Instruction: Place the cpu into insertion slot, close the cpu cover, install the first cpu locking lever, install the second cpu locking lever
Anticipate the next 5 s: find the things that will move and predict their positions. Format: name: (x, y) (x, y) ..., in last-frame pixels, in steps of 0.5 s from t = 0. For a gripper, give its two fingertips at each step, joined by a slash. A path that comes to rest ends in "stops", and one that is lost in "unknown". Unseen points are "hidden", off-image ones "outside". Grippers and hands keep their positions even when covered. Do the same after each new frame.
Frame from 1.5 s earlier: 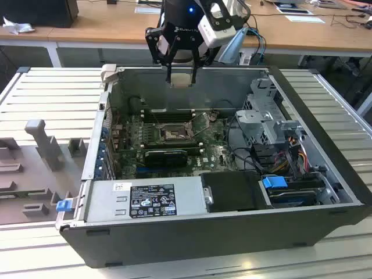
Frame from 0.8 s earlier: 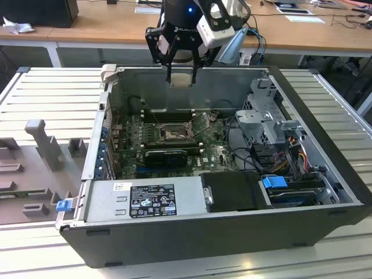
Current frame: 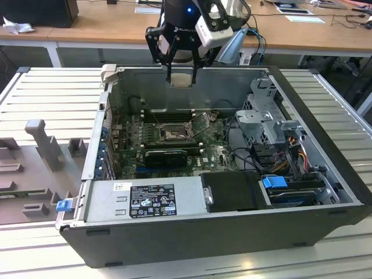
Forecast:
gripper: (192, 82)/(171, 81) (192, 83)/(171, 81) (193, 84)/(172, 80) (193, 85)/(172, 81) (193, 86)/(173, 82) (193, 87)/(174, 82) (194, 87)/(174, 82) stops

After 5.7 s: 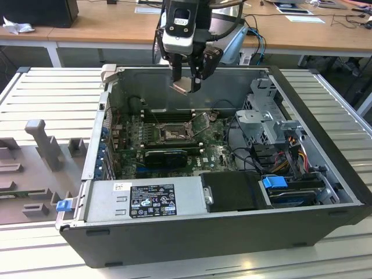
silver square CPU: (184, 86) (185, 87) (185, 87) (186, 88) (186, 88) (187, 89) (187, 89) (187, 90) stops
gripper: (194, 91)/(178, 82) (194, 92)/(179, 83) (194, 93)/(181, 83) (194, 94)/(182, 83) (193, 95)/(183, 84) (193, 96)/(184, 84) (193, 96)/(185, 85) (192, 97)/(185, 85) stops

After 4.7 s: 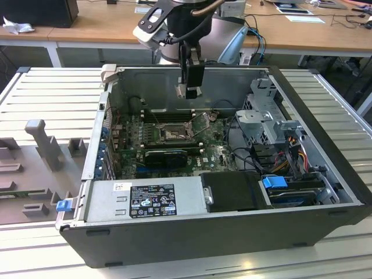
silver square CPU: (188, 91) (188, 93) (188, 95) (188, 100) (187, 104) (187, 106) (186, 108) (185, 112) (184, 115) (183, 117) (181, 120)
gripper: (191, 98)/(187, 86) (190, 99)/(188, 86) (190, 103)/(188, 90) (189, 108)/(188, 95) (188, 111)/(187, 99) (188, 114)/(187, 101) (187, 115)/(186, 103) (187, 119)/(185, 107) (187, 123)/(185, 110) (185, 126)/(183, 114) (182, 128)/(180, 116)

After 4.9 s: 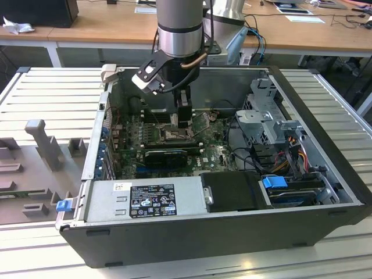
silver square CPU: (181, 120) (179, 120) (178, 121) (176, 123) (175, 125) (175, 127) (175, 129) stops
gripper: (183, 128)/(181, 115) (180, 128)/(178, 116) (179, 129)/(177, 117) (176, 131)/(175, 120) (176, 133)/(175, 121) (175, 135)/(174, 123) (175, 137)/(174, 125) stops

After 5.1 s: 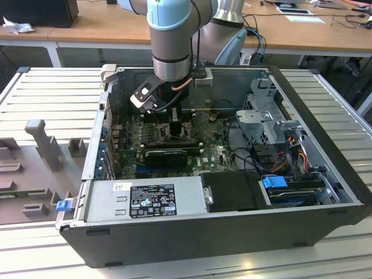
gripper: (176, 139)/(174, 126) (176, 139)/(174, 126) (176, 140)/(174, 127) (176, 139)/(174, 126) (176, 137)/(174, 124) (176, 136)/(175, 124) (176, 134)/(175, 128) (175, 130)/(175, 130) (175, 129)/(175, 129) (176, 128)/(176, 127) (178, 128)/(178, 128)

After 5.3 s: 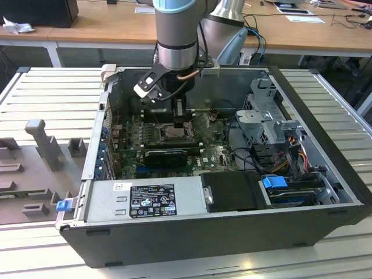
gripper: (179, 128)/(179, 128) (180, 127)/(180, 127) (180, 124)/(180, 124) (180, 121)/(180, 120) (181, 120)/(181, 120) (181, 120)/(181, 120) (182, 120)/(182, 120) (182, 120)/(182, 120) stops

